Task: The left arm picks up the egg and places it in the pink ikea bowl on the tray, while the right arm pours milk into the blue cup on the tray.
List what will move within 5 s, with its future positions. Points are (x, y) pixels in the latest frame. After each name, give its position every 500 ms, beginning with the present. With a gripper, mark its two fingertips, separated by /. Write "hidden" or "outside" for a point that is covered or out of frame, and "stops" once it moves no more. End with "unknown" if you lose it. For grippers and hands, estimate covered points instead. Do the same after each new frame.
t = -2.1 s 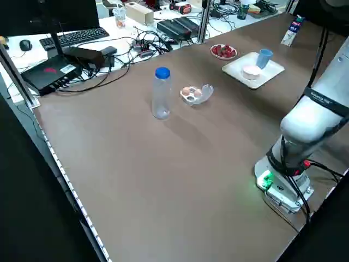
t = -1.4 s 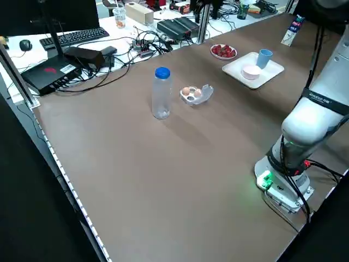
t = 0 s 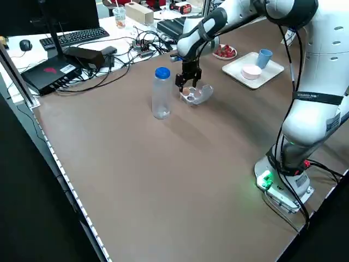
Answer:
brown egg: (186, 92) (187, 92) (187, 92) (187, 91) (187, 90) (189, 80) (195, 67) (221, 57) (244, 49) (248, 59) (251, 67)
left gripper: (181, 91)/(194, 87) (182, 94)/(192, 90) (182, 94)/(191, 91) (182, 94)/(191, 91) (183, 93)/(190, 90) (185, 83)/(193, 81) (191, 71)/(199, 68) (218, 60)/(224, 57) (242, 51)/(246, 49) (247, 60)/(250, 58) (250, 66)/(253, 64)
right gripper: outside outside outside outside outside outside (290, 22)/(303, 26) (289, 24)/(302, 29) (289, 26)/(301, 32) (290, 27)/(299, 32) (290, 28)/(298, 32)

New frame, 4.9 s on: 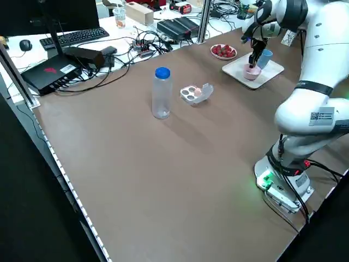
blue and white milk carton: (292, 31) (292, 30) (292, 28) (292, 25) (291, 20) (291, 21) (292, 26) (292, 30) (292, 32) (291, 34) (290, 35)
left gripper: (251, 68)/(254, 65) (244, 58)/(249, 54) (237, 49)/(244, 44) (225, 39)/(236, 34) (209, 28)/(224, 26) (199, 20)/(217, 19) (197, 16)/(215, 15) (196, 14)/(214, 13) (195, 16)/(213, 14) stops
right gripper: (290, 28)/(298, 32) (289, 27)/(298, 30) (288, 25)/(298, 28) (289, 22)/(298, 25) (290, 17)/(297, 21) (291, 16)/(297, 21) (293, 21)/(298, 27) (294, 24)/(297, 31) (293, 26)/(297, 33) (293, 28)/(296, 35) (292, 29)/(295, 36)

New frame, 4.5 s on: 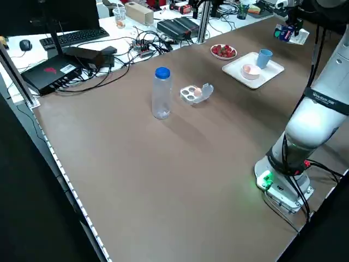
blue and white milk carton: (291, 34) (290, 35) (289, 37) (289, 35) (292, 27) (295, 19) (297, 14) (296, 18) (295, 23) (294, 29) (294, 31)
right gripper: (293, 28)/(296, 35) (292, 29)/(294, 37) (291, 31)/(293, 38) (291, 29)/(293, 36) (293, 21)/(297, 27) (296, 14)/(301, 19) (297, 9)/(304, 14) (296, 14)/(303, 18) (294, 18)/(302, 22) (293, 24)/(301, 28) (292, 26)/(302, 31)

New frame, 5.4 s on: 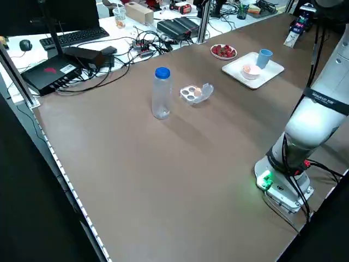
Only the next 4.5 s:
right gripper: (291, 27)/(303, 33) (294, 23)/(306, 28) (297, 19)/(310, 24) (299, 15)/(312, 19) outside outside outside outside outside outside

